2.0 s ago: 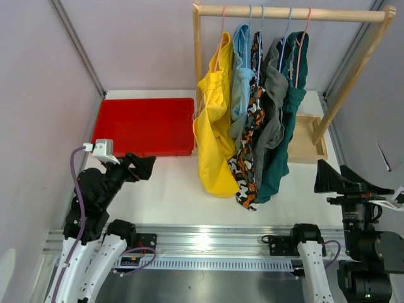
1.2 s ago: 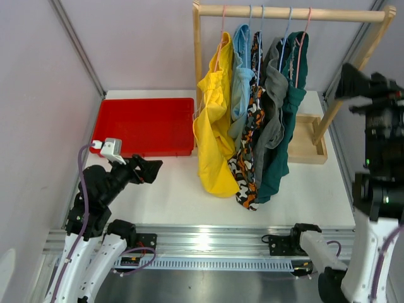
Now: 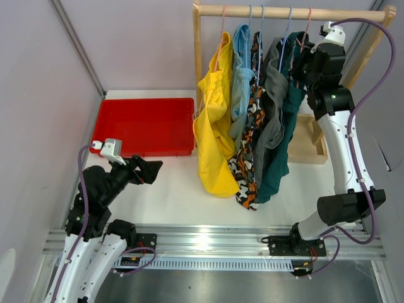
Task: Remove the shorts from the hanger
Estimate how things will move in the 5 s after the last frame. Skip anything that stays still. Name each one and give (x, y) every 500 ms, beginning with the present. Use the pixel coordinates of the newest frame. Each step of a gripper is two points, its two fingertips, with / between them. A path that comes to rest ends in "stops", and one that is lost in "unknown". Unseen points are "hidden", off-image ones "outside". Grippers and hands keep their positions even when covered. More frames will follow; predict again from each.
teal shorts: (284, 120) (287, 121) (299, 127) (293, 147) (295, 153) (295, 154) (286, 161) (279, 176) (254, 208) (205, 213) (158, 161)
gray shorts: (271, 110) (271, 110) (270, 116) (270, 116) (270, 116) (270, 116) (270, 116) (268, 114) (267, 116) stops
pink wire hanger: (301, 51) (307, 51) (337, 70) (320, 95) (326, 105) (328, 112) (324, 137) (335, 158) (328, 104) (344, 67) (340, 63)
blue wire hanger: (282, 52) (282, 52) (283, 60) stops
robot's left gripper: (142, 159)/(161, 161) (145, 157)/(163, 161) (196, 134)/(215, 152) (279, 171)/(294, 199) (295, 166)/(310, 188) (296, 188)/(296, 188) (271, 220)/(271, 220) (290, 142)/(290, 142) (240, 224)/(240, 224) (177, 168)/(177, 168) (136, 99)/(136, 99)
robot's right gripper: (295, 62)/(300, 64) (303, 63)/(303, 63) (347, 85)/(347, 85) (309, 109)/(309, 109) (318, 115)/(318, 115) (320, 118)/(320, 118) (323, 126)/(323, 126) (330, 150)/(330, 150) (319, 94)/(319, 94) (345, 57)/(345, 57) (334, 59)/(334, 59)

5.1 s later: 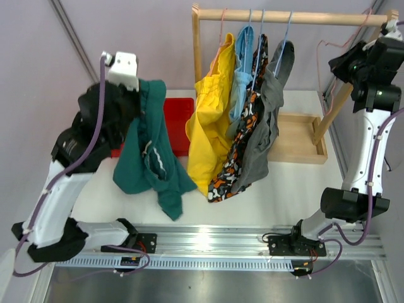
teal shorts: (150, 150) (139, 105) (141, 122) (144, 128) stops
gray shorts: (265, 117) (265, 117) (265, 117) (265, 117) (265, 117) (266, 117) (270, 117) (278, 115) (278, 123) (281, 131) (284, 141)
pink wire hanger: (338, 63) (344, 70) (341, 73) (341, 74) (345, 71) (351, 66) (350, 66) (347, 68) stops
blue wire hanger: (281, 57) (282, 61) (282, 61) (282, 61) (282, 61) (283, 61) (285, 62) (299, 64) (300, 75) (306, 83) (307, 87)
robot's left gripper: (134, 88)/(134, 88) (106, 37)/(106, 37) (119, 78)/(137, 76) (117, 98)/(143, 94) (134, 152)/(157, 154) (135, 152)/(158, 154) (136, 152)/(159, 154) (197, 124)/(222, 139) (265, 155)/(284, 179) (285, 159)/(293, 169) (278, 178)/(279, 179)
robot's right gripper: (332, 63)/(332, 63) (318, 83)/(338, 96) (323, 99)/(345, 114) (315, 72)/(336, 76) (274, 62)/(295, 68) (271, 63)/(282, 66) (277, 67)/(277, 67) (291, 67)/(291, 67) (286, 83)/(286, 83) (292, 88)/(292, 88) (293, 89)/(293, 89)

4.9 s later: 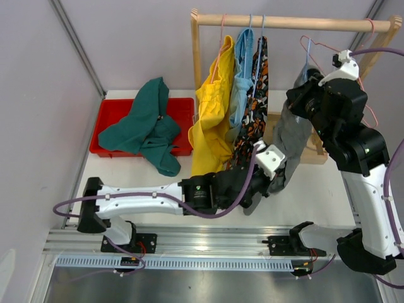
gray shorts: (285, 139) (278, 154) (273, 169) (286, 138) (284, 136) (267, 157) (268, 157) (259, 216) (247, 240) (237, 236) (211, 214)
pink wire hanger: (344, 68) (344, 68) (344, 68) (344, 70) (344, 71) (344, 71) (344, 71) (344, 71) (344, 70) (347, 67) (353, 69)
blue wire hanger: (307, 85) (309, 95) (313, 114) (334, 118) (326, 138) (313, 139) (333, 112) (326, 81) (315, 57) (311, 59) (328, 71)
robot's left gripper: (282, 170)/(282, 170) (269, 204)/(269, 204) (267, 239)/(268, 240) (277, 198)/(277, 198) (274, 175)/(274, 175) (269, 139)/(269, 139) (261, 190)/(261, 190) (255, 236)/(256, 236) (215, 231)/(215, 231) (217, 221)/(217, 221) (210, 179)/(210, 179)
robot's right gripper: (292, 90)/(292, 90) (299, 95)/(299, 95) (306, 97)/(306, 97) (318, 110)/(318, 110) (320, 120)/(320, 120) (322, 145)/(322, 145) (335, 107)/(335, 107) (325, 75)/(325, 75) (321, 48)/(321, 48) (308, 57)/(308, 57) (307, 77)/(327, 90)

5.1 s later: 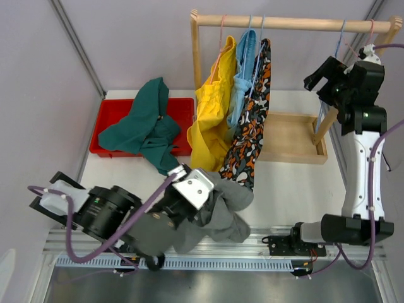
gray shorts: (208, 211) (155, 146) (146, 114) (147, 106) (156, 115) stops
orange camouflage shorts: (244, 134) (244, 134) (244, 134) (244, 134) (244, 134) (244, 134) (244, 134) (250, 133) (263, 133) (271, 140) (271, 145)
light blue shorts: (241, 87) (241, 87) (241, 87) (241, 87) (241, 87) (241, 87) (241, 87) (241, 89) (245, 92) stops
pink wire hanger: (353, 69) (341, 69) (340, 69) (340, 68) (340, 68) (353, 69) (348, 71) stops
blue wire hanger: (330, 73) (317, 66) (317, 64) (318, 63) (319, 63) (325, 63) (327, 63) (333, 66) (328, 64) stops
blue wire hanger: (258, 61) (258, 61) (258, 61) (258, 61) (258, 61) (258, 61) (259, 61) (265, 62) (286, 67) (292, 75) (289, 79)
robot's left gripper: (208, 174)/(208, 174) (120, 87)/(120, 87) (111, 49)/(111, 49) (106, 26)/(106, 26) (138, 99)/(160, 99) (132, 133)/(155, 134) (136, 147)/(157, 147) (146, 139)/(169, 143) (221, 123)/(240, 143) (261, 148)/(275, 170) (267, 155)/(281, 179)
robot's right gripper: (307, 80)/(328, 93) (330, 104)/(355, 117) (314, 115)/(338, 124) (298, 121)/(321, 124) (286, 101)/(305, 96) (253, 69)/(268, 71) (251, 69)/(255, 69) (259, 69)/(259, 69) (279, 73)/(279, 73) (286, 81)/(286, 81) (282, 85)/(282, 85)

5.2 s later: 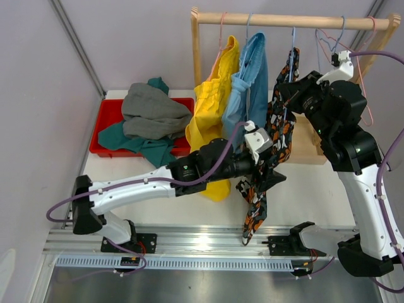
orange camouflage shorts: (270, 145) (271, 146) (265, 158) (267, 162) (265, 169) (248, 183) (221, 190) (193, 179) (148, 151) (129, 125) (136, 122)
yellow shorts: (211, 125) (211, 125) (211, 125) (211, 125) (211, 125) (210, 123) (208, 117) (205, 113) (201, 119) (201, 125) (201, 125)
blue wire hanger: (328, 63) (322, 63) (325, 63) (325, 65) (326, 65) (325, 64) (320, 67) stops
blue wire hanger: (289, 79) (294, 81) (295, 98) (303, 125) (307, 126) (304, 86) (301, 67) (296, 76) (286, 73) (292, 75) (288, 70)
robot's left gripper: (273, 157)/(285, 177) (280, 169)/(280, 169) (266, 211)/(266, 211) (287, 204)/(287, 204) (272, 148)/(272, 148) (227, 206)/(227, 206) (188, 192)/(188, 192) (154, 148)/(154, 148) (124, 86)/(124, 86) (104, 40)/(104, 40) (80, 18)/(80, 18)
robot's right gripper: (282, 85)/(282, 85) (286, 86)/(286, 86) (290, 90)/(290, 90) (300, 104)/(300, 104) (303, 134)/(303, 134) (297, 74)/(297, 74) (294, 58)/(294, 58) (284, 78)/(300, 90) (282, 101)/(300, 113) (280, 112)/(297, 122) (279, 118)/(297, 125)

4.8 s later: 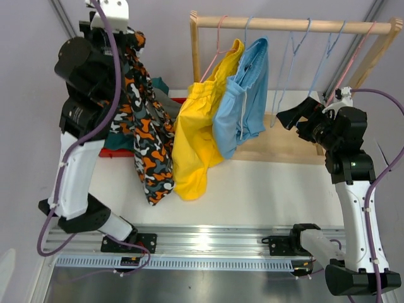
orange camouflage shorts: (142, 120) (128, 125) (128, 133) (128, 133) (128, 133) (128, 133) (128, 133) (128, 133) (128, 133) (127, 134) (125, 135)
light blue shorts: (241, 99) (241, 99) (241, 99) (240, 99) (242, 99) (242, 99) (242, 99) (242, 99) (249, 98) (252, 102) (252, 108)
yellow shorts: (201, 125) (201, 125) (201, 125) (201, 125) (201, 125) (201, 125) (201, 125) (201, 125) (206, 124) (210, 131) (214, 139)
blue wire hanger: (320, 69) (319, 69) (312, 68) (310, 61) (325, 65) (318, 59) (328, 69) (319, 67) (328, 66) (327, 67) (323, 69)
blue wire hanger: (286, 71) (291, 68) (290, 72) (288, 64) (298, 71) (293, 62) (295, 63) (292, 69) (292, 72) (295, 75) (299, 77)
blue wire hanger: (245, 59) (245, 59) (245, 59) (244, 57) (245, 57) (245, 57) (245, 57) (245, 57) (253, 60) (255, 64) (254, 68)
pink wire hanger: (218, 58) (218, 58) (218, 58) (218, 56) (218, 56) (218, 56) (218, 56) (218, 56) (218, 60) (219, 66) (220, 74)
robot's left gripper: (99, 21)/(99, 21) (91, 32)/(91, 32) (118, 104)/(141, 102) (118, 137)/(142, 134) (123, 143)/(146, 141) (124, 143)/(147, 141) (126, 143)/(148, 141) (126, 143)/(149, 142) (137, 139)/(160, 142) (213, 134)/(232, 152) (223, 129)/(246, 148)
robot's right gripper: (279, 115)/(296, 124) (278, 120)/(296, 125) (251, 98)/(267, 97) (234, 66)/(252, 69) (270, 95)/(291, 100) (284, 82)/(305, 84) (236, 64)/(253, 68) (232, 61)/(241, 64) (242, 67)/(242, 67) (253, 79)/(253, 79) (247, 82)/(247, 82)

